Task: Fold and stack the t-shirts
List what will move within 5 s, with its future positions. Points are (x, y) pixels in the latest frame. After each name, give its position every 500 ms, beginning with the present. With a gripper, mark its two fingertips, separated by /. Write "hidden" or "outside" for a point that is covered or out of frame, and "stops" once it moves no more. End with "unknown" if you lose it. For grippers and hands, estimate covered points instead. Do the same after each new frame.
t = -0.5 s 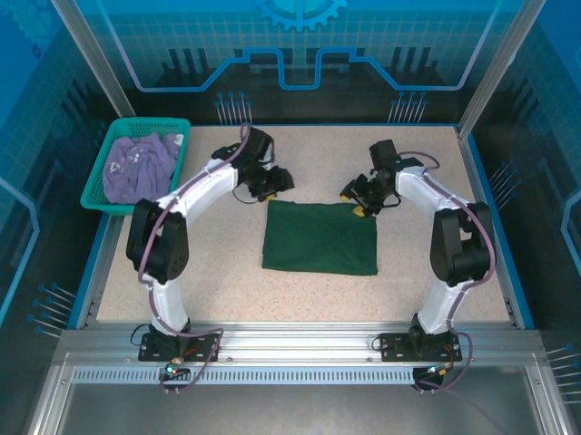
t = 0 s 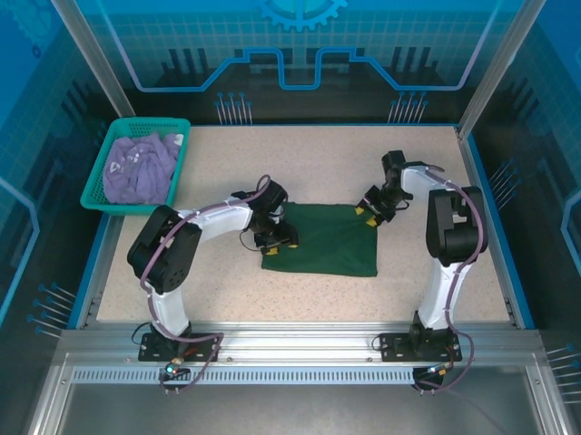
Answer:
folded dark green t-shirt: (320, 238) (320, 240) (320, 241) (321, 240) (325, 235) (336, 221) (349, 206) (362, 190) (381, 184) (400, 177) (404, 176)
robot's left gripper: (278, 252)/(294, 247) (299, 237)/(312, 233) (308, 274)/(317, 274) (261, 236)/(286, 233) (225, 242)/(255, 234) (224, 245)/(254, 238) (228, 238)/(259, 231) (230, 239)/(260, 232) stops
robot's right gripper: (359, 214)/(367, 222) (350, 239)/(363, 247) (362, 265)/(373, 274) (357, 236)/(373, 247) (333, 238)/(351, 245) (364, 201)/(379, 211) (368, 161)/(387, 170) (336, 200)/(355, 206) (373, 188)/(392, 193) (386, 183)/(404, 189) (421, 228)/(423, 229)

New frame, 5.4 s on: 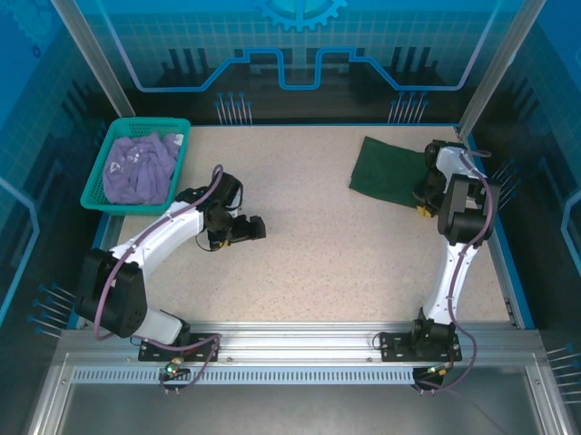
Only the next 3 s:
folded dark green t-shirt: (404, 176) (407, 163) stops
robot's left gripper: (230, 244)/(259, 237) (226, 246)/(256, 240) (209, 237)/(242, 229) (164, 237)/(197, 227) (157, 238)/(186, 225) (188, 204)/(217, 200) (191, 204)/(220, 204)
robot's right gripper: (424, 214)/(427, 216) (440, 188)/(446, 193) (421, 183)/(437, 198) (369, 188)/(402, 193) (383, 218)/(416, 216) (374, 208)/(405, 203) (374, 206)/(404, 200)

